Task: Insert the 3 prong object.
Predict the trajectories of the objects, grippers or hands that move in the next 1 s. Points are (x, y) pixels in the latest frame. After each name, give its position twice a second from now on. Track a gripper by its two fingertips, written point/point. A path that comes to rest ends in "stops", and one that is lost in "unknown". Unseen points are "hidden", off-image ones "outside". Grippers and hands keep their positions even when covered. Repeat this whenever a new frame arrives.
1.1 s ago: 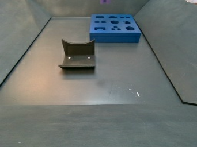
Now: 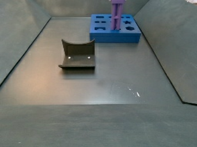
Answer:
robot gripper: (110, 1)/(126, 1) (111, 1)/(127, 1) (110, 9)/(125, 9)

